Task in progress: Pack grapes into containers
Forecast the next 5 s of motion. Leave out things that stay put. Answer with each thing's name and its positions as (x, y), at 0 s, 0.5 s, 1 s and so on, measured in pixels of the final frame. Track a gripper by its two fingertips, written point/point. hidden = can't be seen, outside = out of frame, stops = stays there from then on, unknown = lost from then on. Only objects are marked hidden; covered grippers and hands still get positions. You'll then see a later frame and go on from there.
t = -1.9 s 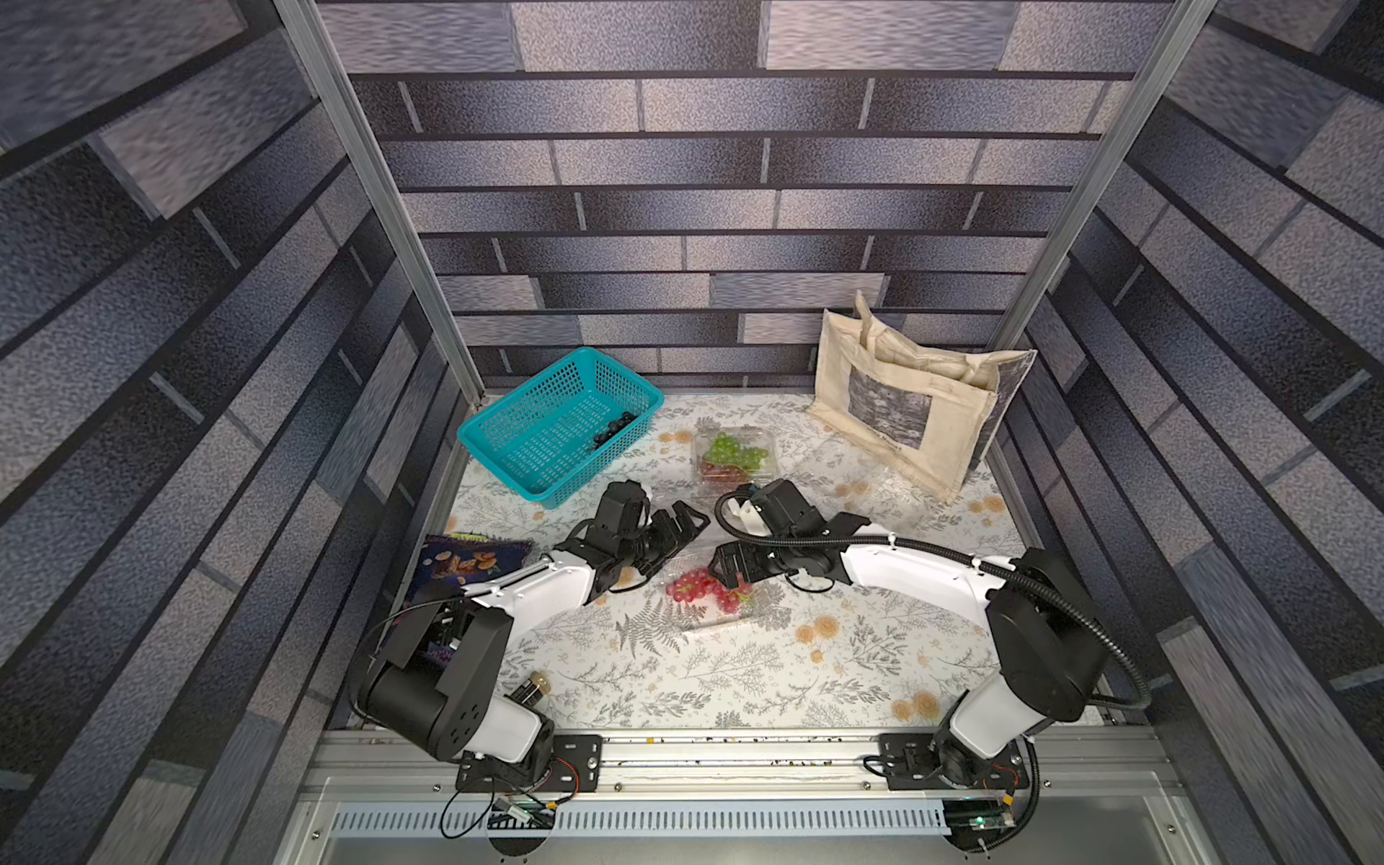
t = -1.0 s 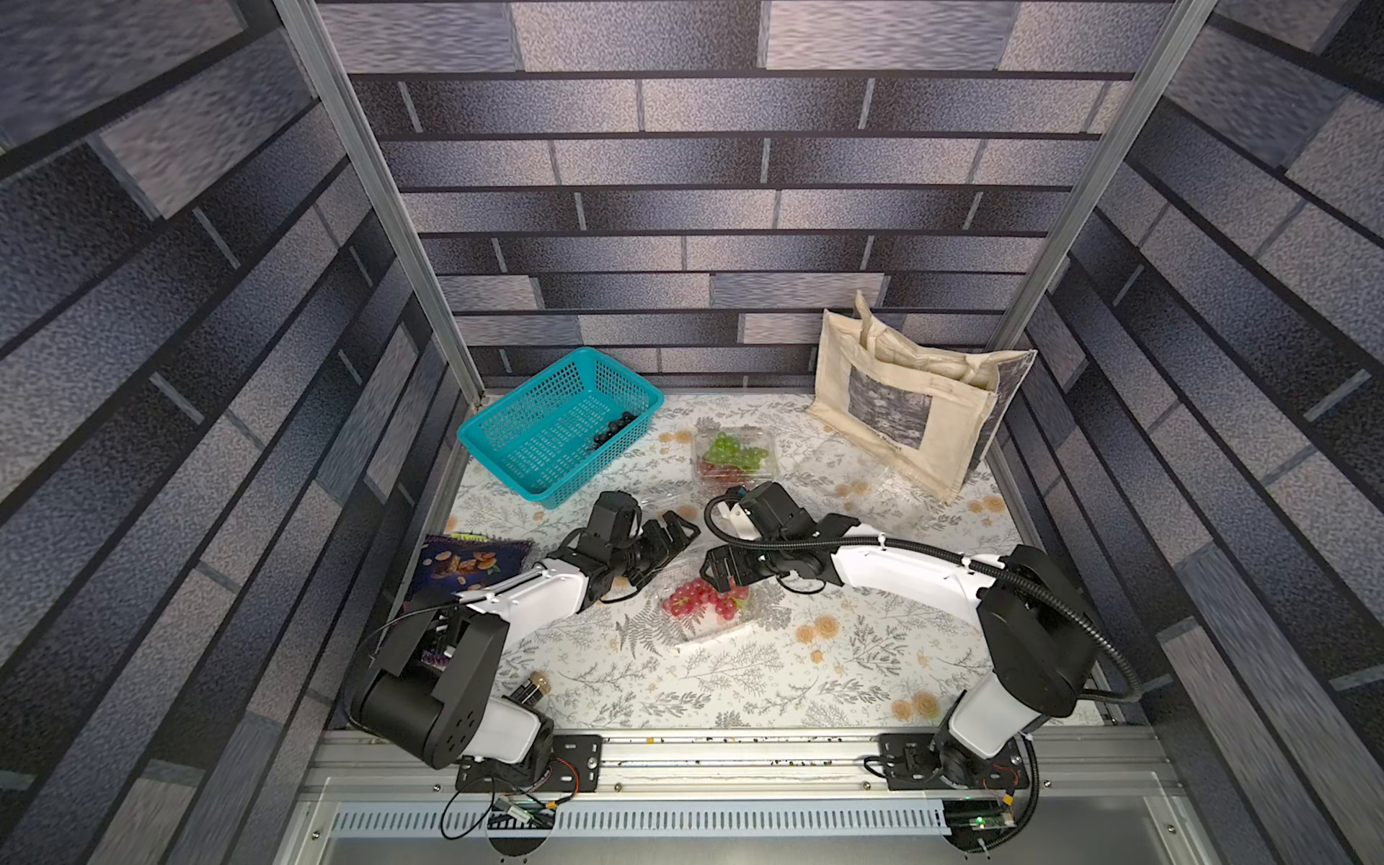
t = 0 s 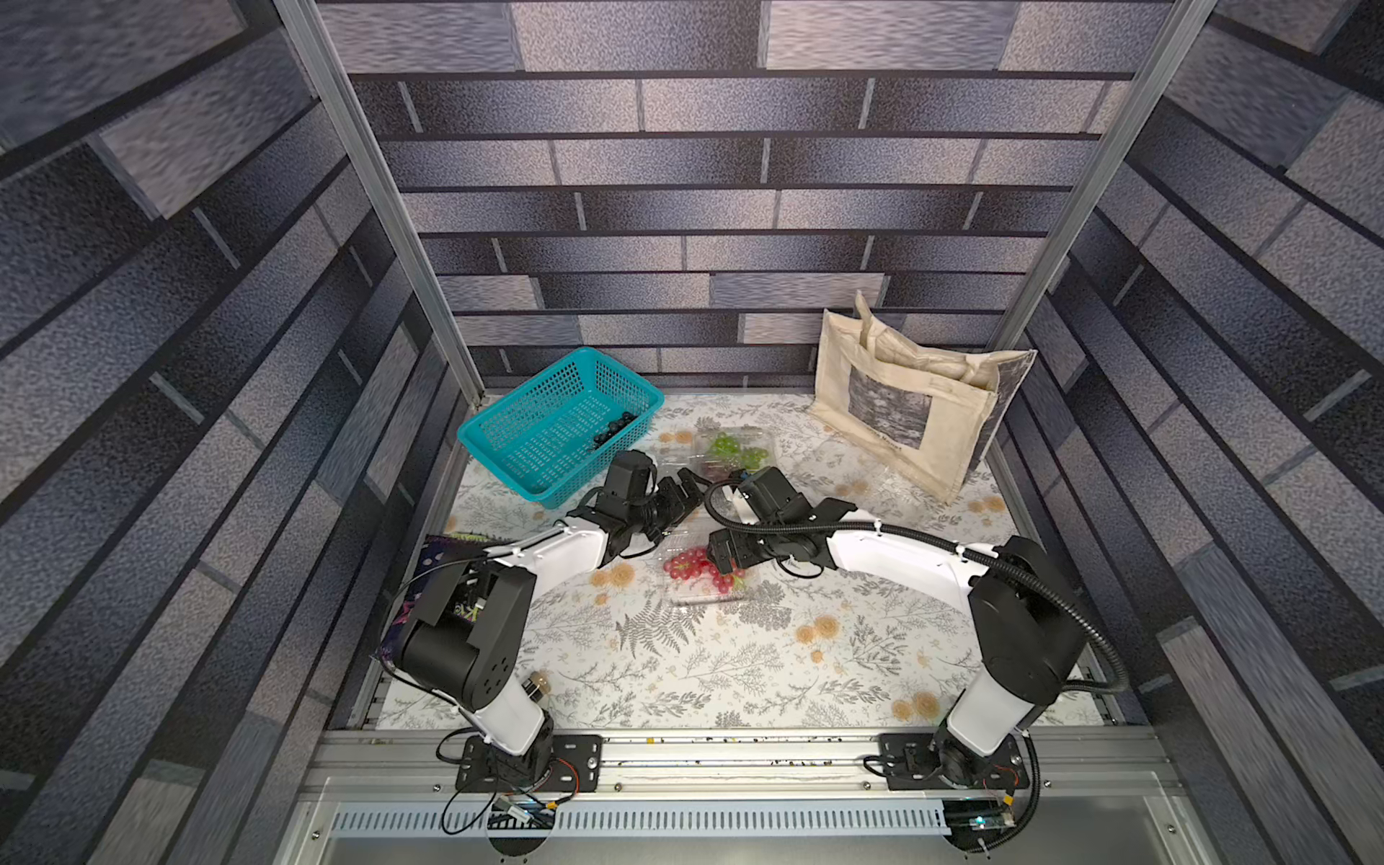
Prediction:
clear clamshell of red grapes: (701, 554) (718, 546) (722, 542) (722, 541) (722, 543) (721, 540) stops
robot's left gripper: (683, 517)/(713, 488) (693, 505)/(723, 476) (694, 497)/(725, 468) (693, 502)/(722, 473) (692, 504)/(722, 476) (693, 503)/(722, 475) (692, 504)/(722, 475) (680, 498)/(710, 470) (683, 474)/(714, 448) (681, 467)/(713, 445) (683, 460)/(715, 439)
robot's right gripper: (708, 554)/(753, 540) (725, 533)/(769, 523) (744, 543)/(789, 537) (756, 575)/(793, 580) (761, 572)/(779, 574) (762, 565)/(771, 565) (766, 549)/(772, 549) (770, 542)/(776, 541) (771, 537)/(778, 535) (766, 532)/(779, 528) (760, 530)/(784, 525)

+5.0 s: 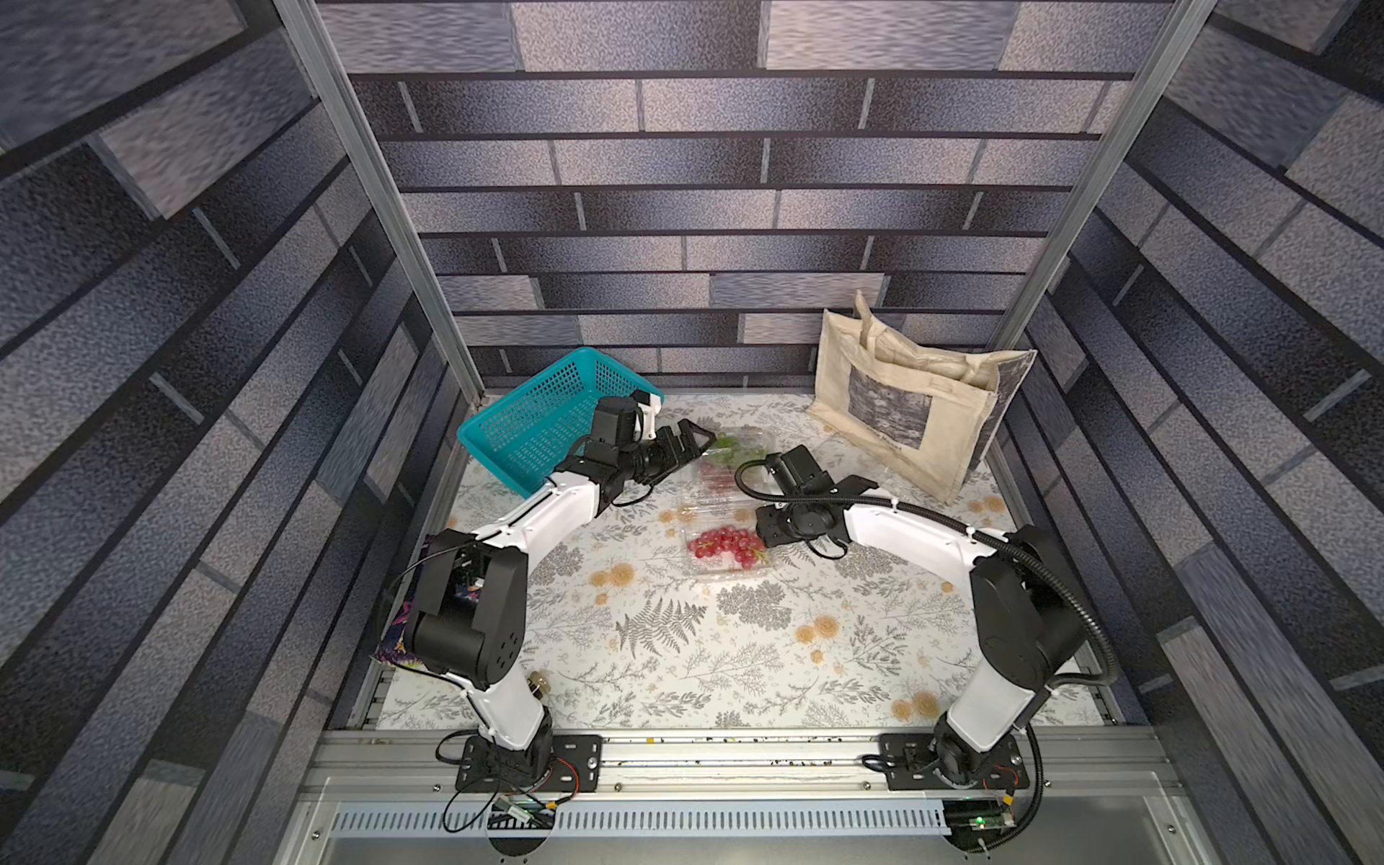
robot's left gripper: (683, 460)/(715, 439) (689, 463)/(723, 444) (697, 483)/(733, 467) (696, 500)/(733, 485) (712, 501)/(748, 484) (723, 520)/(756, 498) (724, 527)/(757, 505) stops
robot's right gripper: (759, 530)/(785, 525) (769, 499)/(817, 498) (777, 456)/(824, 465) (773, 517)/(817, 527) (766, 550)/(810, 559) (768, 555)/(811, 564) (768, 568)/(803, 580) (777, 568)/(796, 578) (778, 570)/(789, 576) (772, 567)/(778, 570) (768, 563)/(772, 565)

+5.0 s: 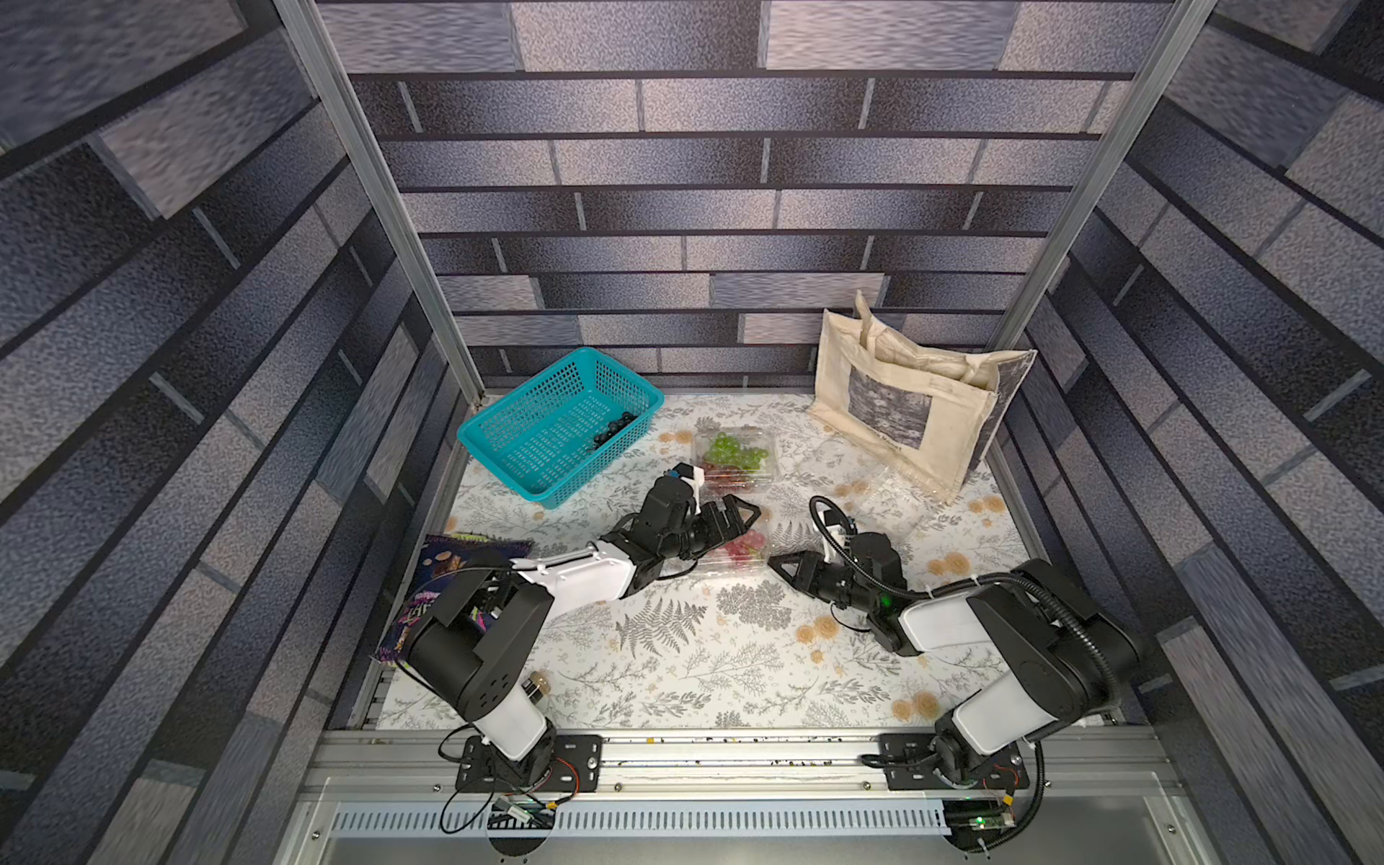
robot's left gripper: (725, 532)/(759, 513) (724, 532)/(759, 513) (684, 506)/(721, 487) (650, 552)/(684, 527) (687, 541)/(722, 519) (683, 534)/(717, 511) (687, 562)/(708, 548) (696, 557)/(708, 549) (703, 558)/(712, 553) stops
robot's right gripper: (768, 563)/(772, 565) (765, 560)/(768, 561) (768, 554)/(778, 560) (762, 535)/(794, 543) (764, 547)/(800, 555) (769, 539)/(807, 548) (762, 528)/(802, 536) stops

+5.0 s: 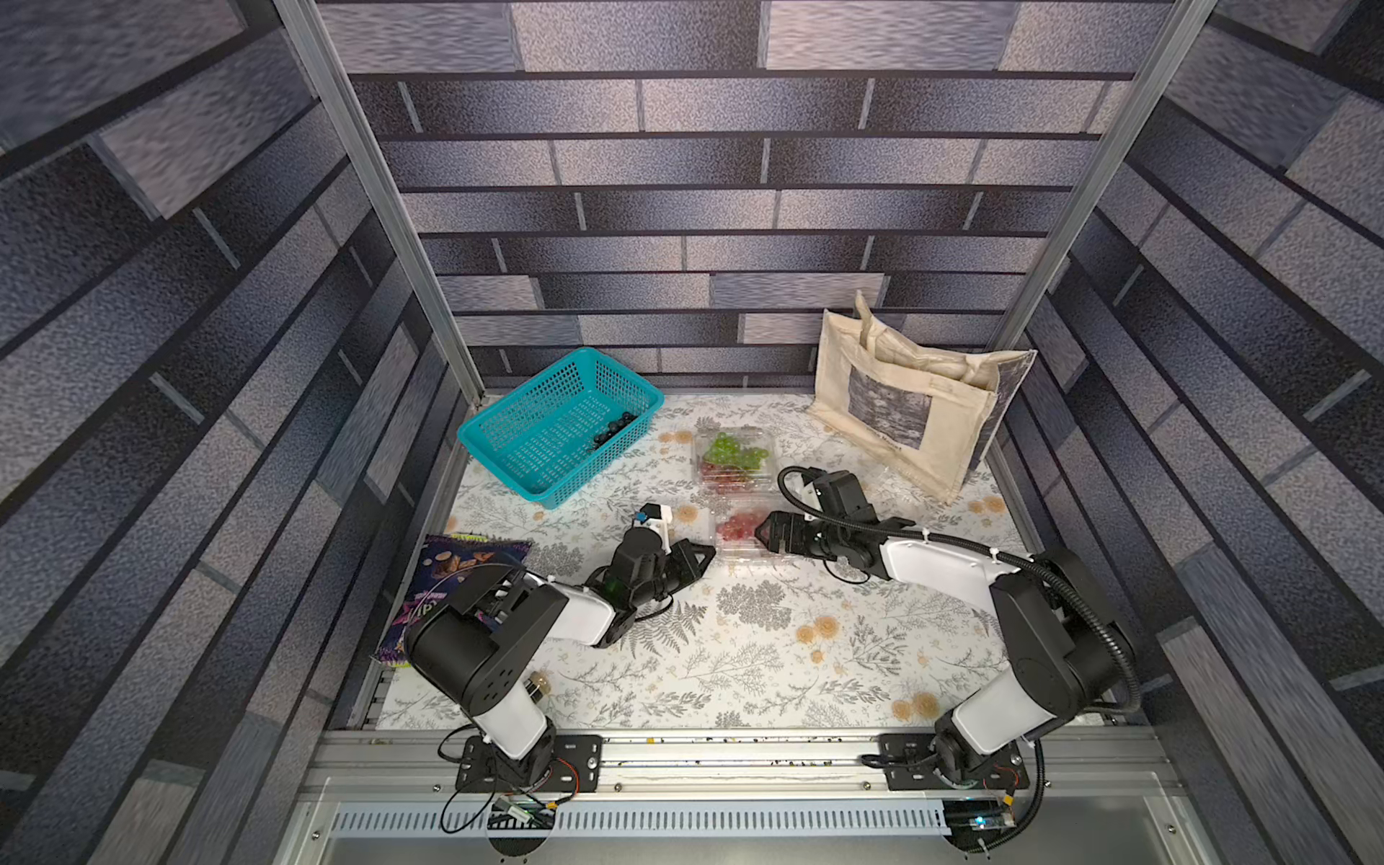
clear clamshell of red grapes: (748, 528) (742, 528) (735, 530) (738, 529) (739, 527) (738, 523) (739, 523) (741, 519) (733, 512) (729, 503) (729, 497)
robot's left gripper: (711, 554)/(714, 552) (696, 559)/(707, 551) (667, 559)/(700, 539) (685, 575)/(721, 557) (689, 565)/(724, 546) (689, 551)/(723, 530) (691, 534)/(723, 512) (698, 519)/(730, 496) (691, 509)/(721, 485) stops
robot's right gripper: (755, 534)/(794, 541) (751, 532)/(790, 538) (747, 526)/(787, 533) (757, 559)/(797, 562) (746, 565)/(785, 571) (740, 551)/(776, 559) (740, 549)/(776, 558) (740, 546)/(776, 556) (733, 538)/(769, 549) (732, 528)/(767, 539) (731, 519)/(767, 530)

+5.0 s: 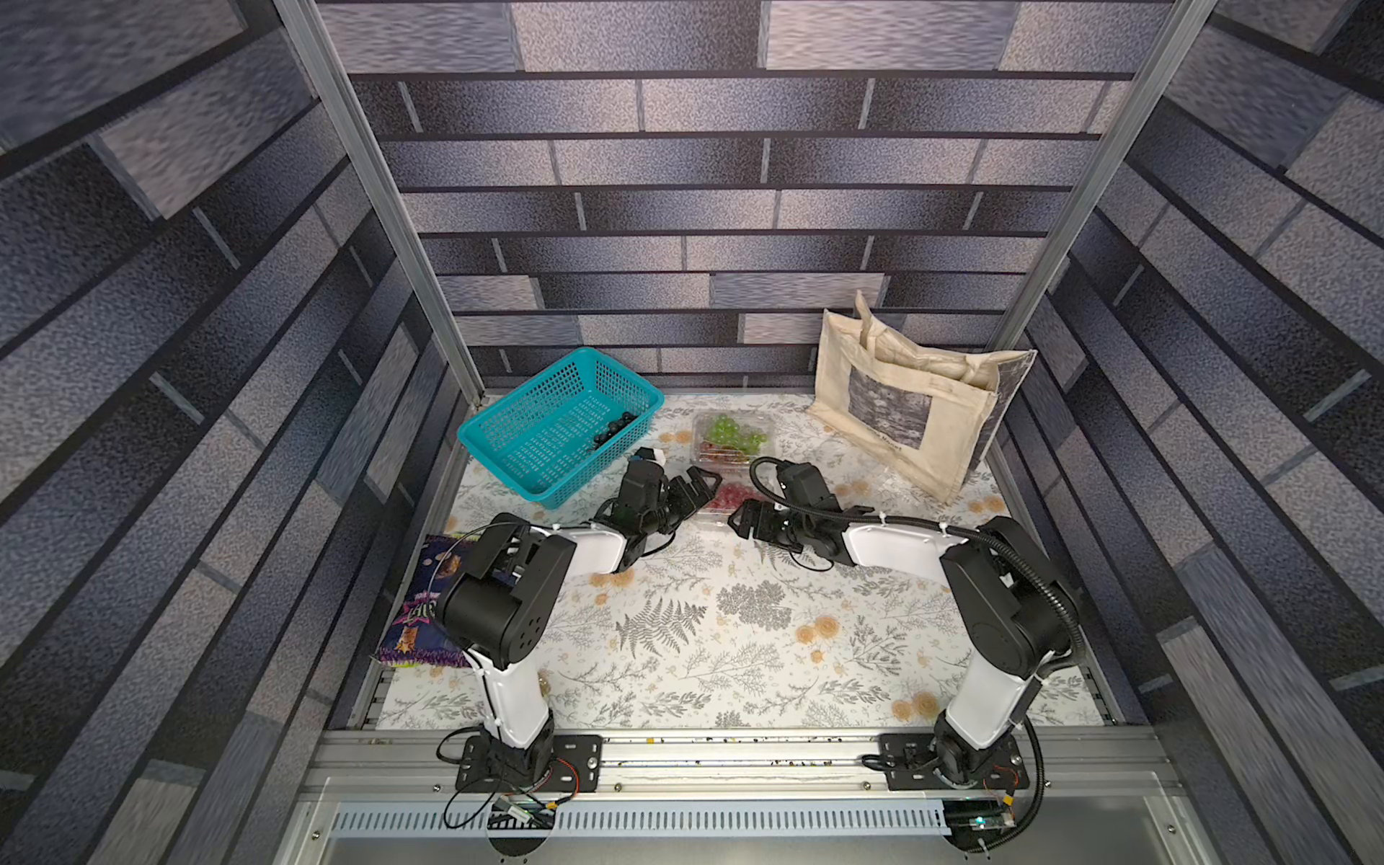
robot's left gripper: (689, 502)/(718, 477) (680, 504)/(708, 478) (664, 509)/(695, 483) (690, 518)/(729, 503) (699, 535)/(740, 520) (704, 534)/(744, 520) (713, 532)/(756, 526) (729, 522)/(774, 529) (722, 522)/(768, 529) stops
robot's right gripper: (731, 519)/(767, 531) (732, 517)/(769, 528) (759, 505)/(803, 515) (885, 485)/(938, 509) (880, 518)/(930, 542) (867, 531)/(912, 558) (892, 512)/(937, 543) (880, 531)/(923, 563) (850, 530)/(895, 560) (893, 487)/(947, 504) (891, 500)/(933, 507)

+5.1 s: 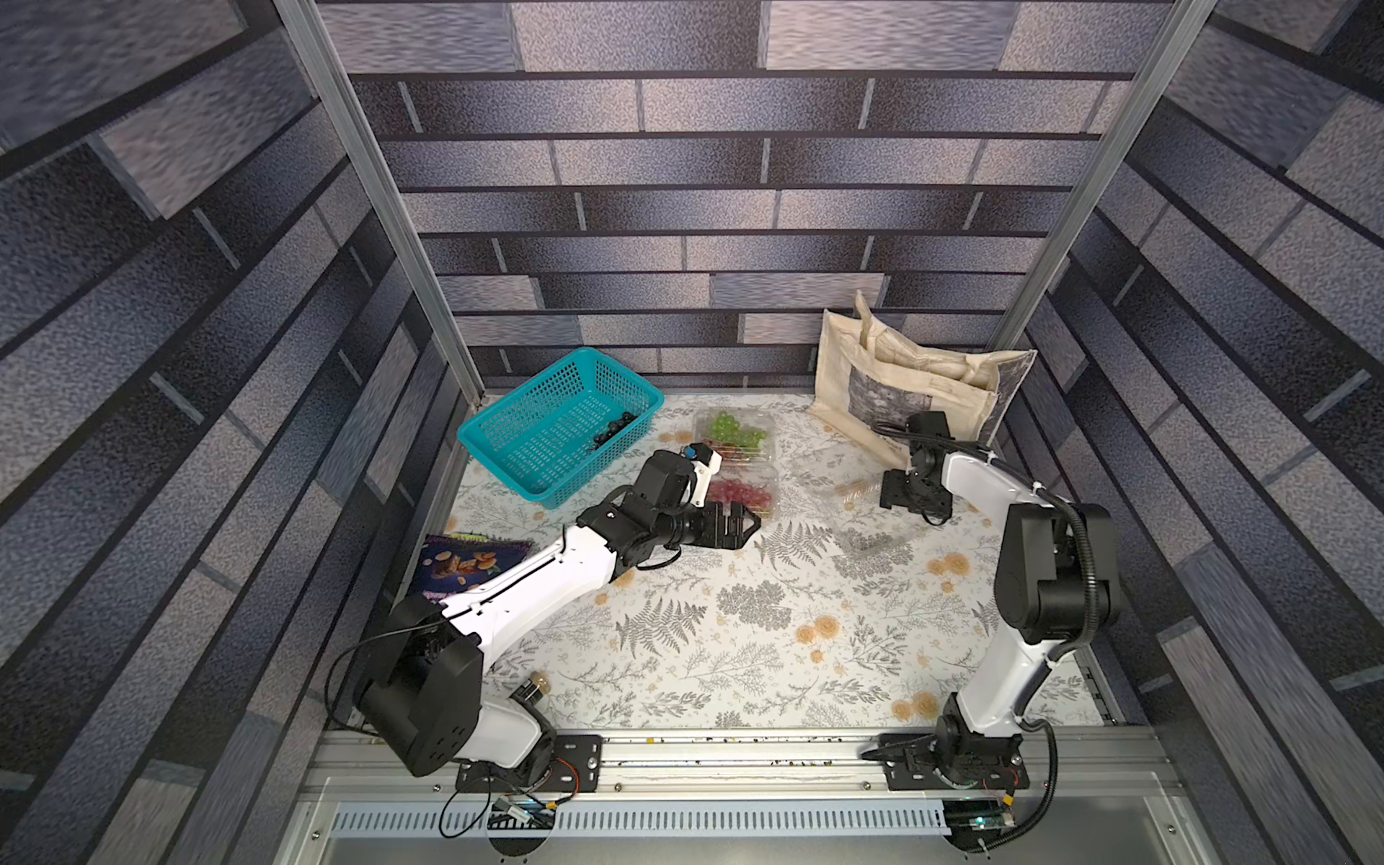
empty clear clamshell: (867, 491) (860, 495) (841, 484) (820, 470) (746, 486) (733, 523) (731, 537) (731, 538) (730, 545) (729, 562) (729, 562)
robot's left gripper: (713, 520)/(759, 524) (711, 518)/(756, 521) (706, 512)/(751, 513) (679, 487)/(723, 483) (650, 474)/(694, 465) (648, 484)/(692, 475) stops
robot's right gripper: (889, 502)/(929, 509) (891, 522)/(907, 526) (898, 513)/(899, 513) (883, 494)/(884, 494) (797, 520)/(798, 520) (782, 555)/(783, 555) (777, 571)/(780, 572) stops

